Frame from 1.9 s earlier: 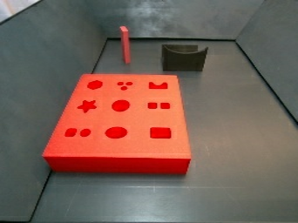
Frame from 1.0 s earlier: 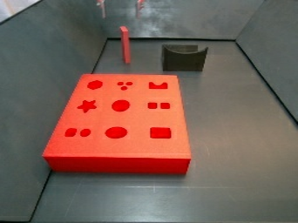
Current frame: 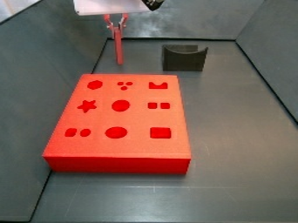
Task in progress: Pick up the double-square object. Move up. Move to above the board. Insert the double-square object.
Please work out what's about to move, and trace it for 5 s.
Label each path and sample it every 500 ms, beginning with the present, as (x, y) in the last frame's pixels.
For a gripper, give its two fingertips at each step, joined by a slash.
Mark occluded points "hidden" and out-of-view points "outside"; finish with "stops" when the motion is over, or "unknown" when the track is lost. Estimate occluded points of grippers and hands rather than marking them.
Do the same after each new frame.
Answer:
red double-square peg: (118, 46) (120, 46) (120, 44) (120, 32) (125, 17) (132, 3) hidden hidden (137, 0) (143, 0) (141, 0)
gripper: (125, 37)/(112, 39) (125, 38)/(113, 39) (126, 38)/(114, 39) (125, 22)/(112, 23) (132, 3)/(119, 5) outside outside outside outside outside outside

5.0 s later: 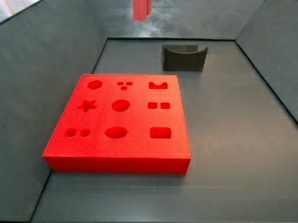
red double-square peg: (141, 0) (141, 8) (141, 17) (142, 28) (152, 52) (156, 70) (157, 78) (163, 80) (167, 81) (164, 78) (161, 75)
gripper: outside outside outside (149, 20)/(141, 14) (159, 52)/(157, 43) (163, 63)/(160, 54) (159, 79)/(156, 69) (166, 75)/(164, 66) (170, 79)/(168, 69) (167, 80)/(164, 70) (168, 71)/(164, 62)

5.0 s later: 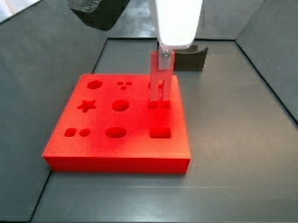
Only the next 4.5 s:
red double-square peg: (161, 75) (159, 81) (156, 86) (157, 85) (158, 82) (158, 81) (155, 81) (153, 84) (159, 93) (163, 101)
red board with shaped holes: (119, 123) (119, 123) (119, 123) (119, 123) (119, 123) (119, 123) (119, 122) (119, 122) (123, 126) (126, 129)
gripper: (168, 71)/(164, 62) (169, 74)/(165, 65) (163, 83)/(159, 72) (162, 81)/(159, 70) (164, 75)/(160, 65) (166, 76)/(162, 66) (164, 75)/(160, 66) (155, 80)/(152, 70) (162, 86)/(158, 76) (170, 101)/(166, 90)

